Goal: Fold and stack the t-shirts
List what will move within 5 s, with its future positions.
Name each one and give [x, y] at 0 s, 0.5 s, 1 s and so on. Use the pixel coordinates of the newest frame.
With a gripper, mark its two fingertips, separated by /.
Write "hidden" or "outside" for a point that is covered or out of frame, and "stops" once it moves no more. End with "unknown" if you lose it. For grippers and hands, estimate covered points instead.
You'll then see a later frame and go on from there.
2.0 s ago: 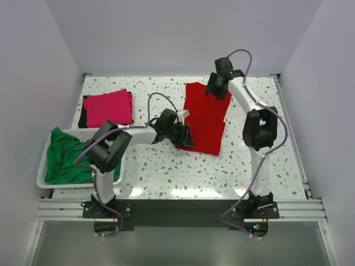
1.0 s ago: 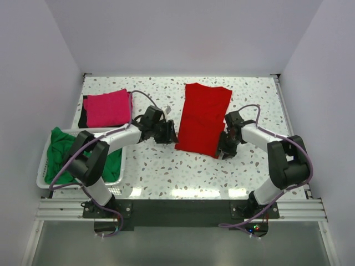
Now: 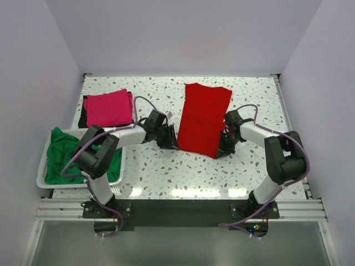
red t-shirt: [204, 119] [204, 119] [204, 120] [203, 124] [200, 130] [200, 134] [200, 133] [200, 130] [200, 128] [200, 126] [200, 125]
robot's left gripper: [174, 148]/[179, 147] [178, 148]/[178, 148] [176, 147]/[176, 147] [176, 149]/[176, 149] [174, 155]/[174, 155] [174, 151]/[174, 151] [172, 137]/[172, 137] [174, 123]/[174, 123] [175, 115]/[175, 115] [176, 115]/[176, 115] [166, 109]/[174, 107]
robot's right gripper: [216, 157]/[216, 157] [216, 157]/[216, 157] [220, 157]/[220, 157] [222, 158]/[222, 158] [228, 161]/[228, 161] [231, 152]/[231, 152] [228, 134]/[228, 134] [228, 122]/[228, 122] [226, 112]/[226, 112] [225, 113]/[225, 113] [221, 103]/[232, 106]

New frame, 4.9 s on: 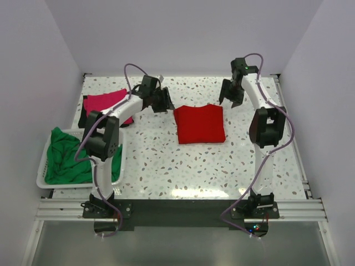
red t-shirt: [200, 125] [200, 125] [200, 125] [200, 125] [201, 125] [200, 125] [194, 125] [179, 125] [168, 122] [147, 112] [135, 108]
robot's left gripper: [167, 110]/[174, 109] [167, 121]/[175, 119] [172, 126]/[179, 123] [174, 125]/[180, 122] [181, 123]/[188, 120] [186, 123]/[186, 123] [176, 120]/[176, 120] [162, 121]/[162, 121] [154, 113]/[154, 113] [138, 97]/[138, 97] [125, 90]/[125, 90]
robot's right gripper: [221, 104]/[231, 107] [214, 111]/[224, 114] [204, 127]/[214, 129] [204, 129]/[213, 132] [203, 129]/[213, 132] [203, 129]/[213, 132] [201, 129]/[211, 132] [202, 131]/[213, 133] stops

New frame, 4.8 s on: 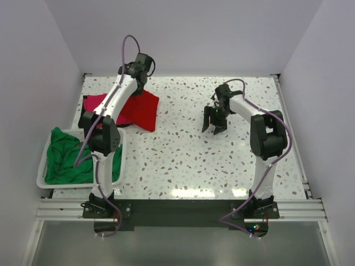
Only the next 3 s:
red t-shirt: [139, 110] [127, 106] [118, 104] [114, 107] [110, 108] stops
robot's left gripper: [130, 94]/[130, 94] [121, 85]/[121, 85] [112, 87]/[112, 87] [103, 96]/[103, 96] [77, 103]/[93, 102] [96, 99]/[116, 94] [111, 114]/[130, 108]
robot's right gripper: [203, 131]/[214, 134] [204, 134]/[214, 136] [204, 134]/[215, 137] [205, 136]/[216, 138] [206, 133]/[217, 135] [211, 134]/[222, 136] [215, 140]/[227, 142]

